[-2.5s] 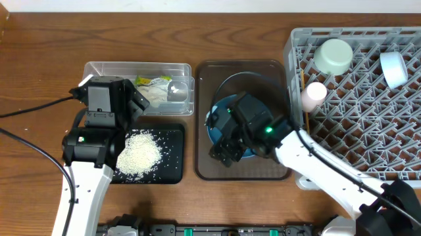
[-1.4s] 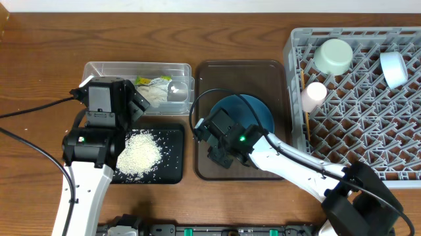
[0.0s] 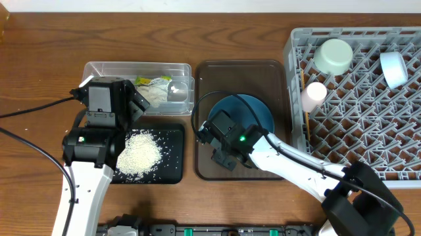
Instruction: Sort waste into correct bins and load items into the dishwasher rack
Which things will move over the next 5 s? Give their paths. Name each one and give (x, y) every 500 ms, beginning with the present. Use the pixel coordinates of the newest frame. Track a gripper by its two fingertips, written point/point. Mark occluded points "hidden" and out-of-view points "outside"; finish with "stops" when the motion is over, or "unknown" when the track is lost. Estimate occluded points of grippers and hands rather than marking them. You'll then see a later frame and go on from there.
large blue bowl: (241, 126) (241, 125) (241, 125) (245, 121) (265, 98) (303, 94) (337, 91) (339, 86) (354, 91) (360, 94) (357, 94)
right gripper: (220, 145)/(224, 140) (221, 144)/(224, 140) (221, 144)/(224, 140) (227, 138)/(230, 134) (259, 111)/(261, 107) (303, 97)/(305, 93) (343, 86)/(345, 82) (348, 83)/(350, 79) (366, 86)/(368, 83) (370, 90)/(372, 87) (368, 89)/(370, 86)

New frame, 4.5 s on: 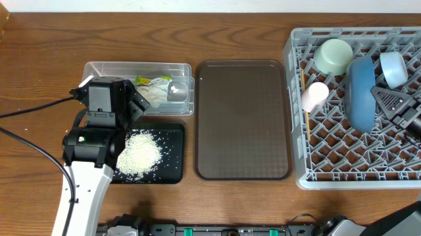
large blue bowl: (360, 94) (357, 94) (354, 94) (359, 96) (372, 106) (378, 126) (373, 128) stops
right gripper: (370, 90)/(372, 87) (368, 89)/(370, 86) (366, 89)/(368, 85) (375, 91)/(377, 88) (400, 102)/(401, 98) outside outside (343, 87)/(349, 75) (324, 94)/(349, 76) (326, 94)/(351, 77) (330, 99)/(355, 81)

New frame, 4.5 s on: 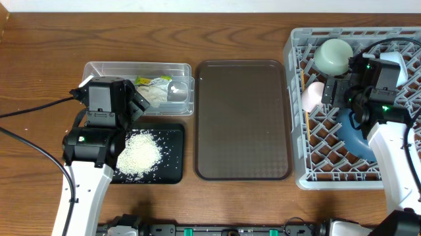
right gripper: (326, 94)/(351, 77) (330, 99)/(355, 81) (334, 104)/(360, 85) (347, 106)/(380, 99) (365, 106)/(409, 119) (335, 123)/(384, 121) (319, 128)/(363, 125) (306, 132)/(346, 128) (305, 133)/(345, 130) (305, 134)/(346, 132) (309, 134)/(350, 132)

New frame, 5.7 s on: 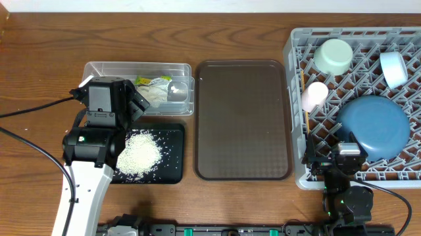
left gripper: (105, 83)/(135, 105) (105, 83)/(135, 105) (105, 100)/(135, 112) (107, 133)/(137, 129) (109, 157)/(140, 141) (111, 159)/(140, 138) (110, 155)/(140, 134) (109, 150)/(141, 131) (106, 139)/(151, 134) (105, 136)/(154, 135) (104, 136)/(153, 135)

